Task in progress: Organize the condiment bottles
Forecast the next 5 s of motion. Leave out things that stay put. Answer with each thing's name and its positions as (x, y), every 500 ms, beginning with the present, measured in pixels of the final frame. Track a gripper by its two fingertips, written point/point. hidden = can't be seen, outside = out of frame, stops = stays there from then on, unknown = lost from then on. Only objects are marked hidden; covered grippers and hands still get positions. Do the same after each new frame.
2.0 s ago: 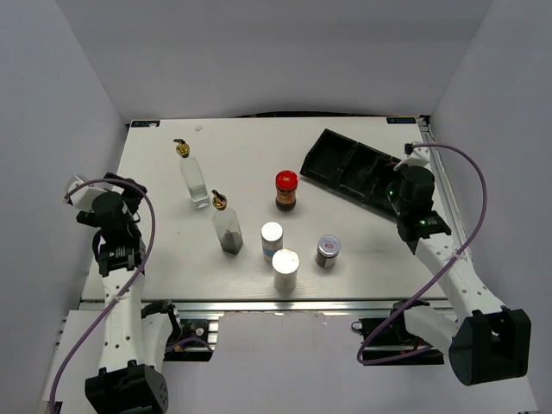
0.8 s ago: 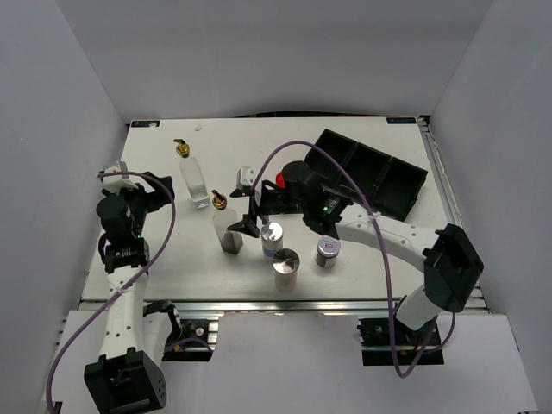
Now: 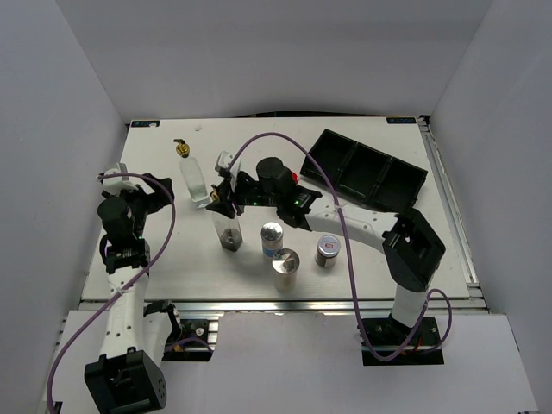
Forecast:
glass bottle with dark contents: (226, 222) (223, 187) (272, 114) (318, 111) (333, 114) (336, 120) (339, 125) stops
robot's left gripper: (143, 187)/(168, 178) (139, 186)/(165, 177) (138, 187)/(164, 176) (139, 189)/(163, 177) (138, 190)/(162, 178) (137, 191)/(161, 178) (137, 191)/(161, 178) (139, 189)/(163, 178) (157, 186)/(182, 180) (168, 163)/(195, 160) (179, 152)/(199, 151)
robot's right gripper: (206, 205)/(210, 195) (203, 163)/(209, 153) (261, 79)/(272, 74) (309, 72)/(322, 69) (339, 75)/(351, 76) (340, 87)/(351, 89) (345, 97)/(355, 100) (337, 96)/(362, 104) (350, 93)/(378, 100) (374, 116)/(403, 123) (385, 137)/(414, 145)

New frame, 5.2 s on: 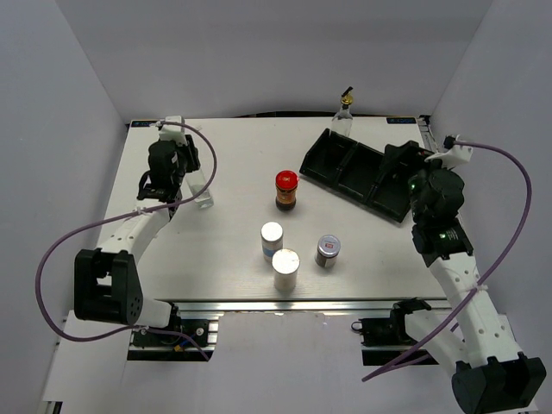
glass bottle with clear liquid: (196, 177) (213, 154) (259, 119) (306, 124) (321, 137) (325, 139) stops
robot's left gripper: (185, 149)/(197, 149) (194, 125)/(206, 125) (269, 73)/(280, 77) (317, 88)/(326, 94) (333, 105)/(342, 112) (341, 101)/(349, 109) (340, 114)/(348, 122) (333, 107)/(351, 124) (312, 108)/(334, 123) (208, 149)/(236, 142) (174, 182)/(198, 168)
robot's right gripper: (389, 145)/(416, 154) (394, 177)/(419, 192) (411, 189)/(434, 208) (412, 191)/(435, 210) (411, 193)/(435, 211) (411, 193)/(436, 211) (410, 193)/(435, 211) (399, 191)/(425, 206) (362, 192)/(388, 193) (295, 201)/(316, 188) (271, 187)/(292, 176)

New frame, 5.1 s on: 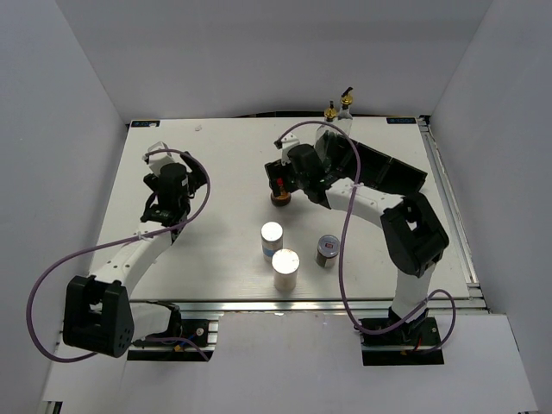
red-lidded sauce jar: (281, 186) (290, 189) (341, 172) (369, 156) (371, 158) (372, 155) (373, 154) (373, 154) (373, 154) (373, 154) hidden
small grey-lidded jar: (328, 251) (328, 251) (328, 251) (328, 251) (328, 251) (328, 251) (328, 251) (328, 251) (333, 244) (351, 196) (358, 180)
robot's right gripper: (271, 185)/(292, 174) (274, 179)/(292, 172) (323, 163)/(346, 159) (365, 148)/(387, 149) (362, 150)/(383, 150) (362, 142)/(387, 143) (365, 140)/(393, 141) (316, 228)/(342, 219) (321, 249)/(340, 242) (337, 195)/(358, 193) (351, 165)/(371, 165)

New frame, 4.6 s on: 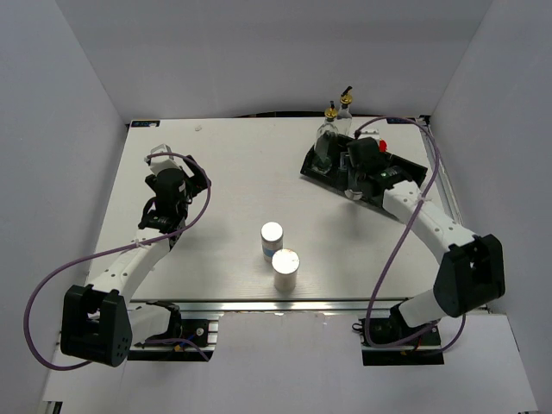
small grey-lidded jar: (355, 185) (358, 178) stops
silver-lidded shaker with beige contents: (285, 269) (285, 269) (285, 269) (285, 269) (285, 269) (309, 246) (335, 222) (364, 195) (397, 178) (414, 168) (408, 169)
robot's right gripper: (346, 181)/(367, 181) (352, 160)/(371, 160) (349, 168)/(372, 169) (351, 158)/(378, 158) (278, 236)/(295, 215) (276, 272)/(293, 249) (277, 271)/(292, 252) (330, 208)/(355, 204) (409, 152)/(435, 162) (409, 152)/(432, 162) (399, 155)/(420, 163)

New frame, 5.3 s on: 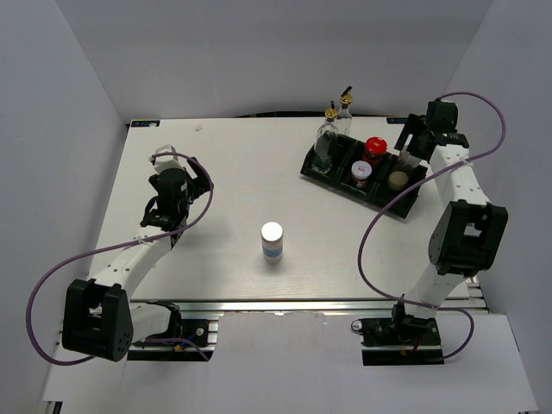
blue-labelled white shaker: (272, 241) (272, 241) (272, 241) (274, 240) (323, 219) (372, 197) (398, 186) (396, 184) stops
robot's left gripper: (180, 184)/(205, 173) (184, 184)/(209, 174) (185, 185)/(210, 175) (176, 185)/(203, 172) (164, 178)/(192, 164) (189, 172)/(217, 164) (199, 171)/(226, 165) (183, 169)/(211, 160) (161, 181)/(188, 167) (144, 185)/(170, 167) (141, 196)/(166, 176)
robot's right gripper: (401, 147)/(427, 156) (302, 170)/(326, 154) (259, 223)/(277, 202) (259, 239)/(277, 220) (277, 233)/(293, 221) (369, 176)/(390, 178) (400, 167)/(421, 173) (388, 171)/(407, 175) (386, 170)/(413, 176) (402, 180)/(430, 192) (395, 197)/(421, 209)

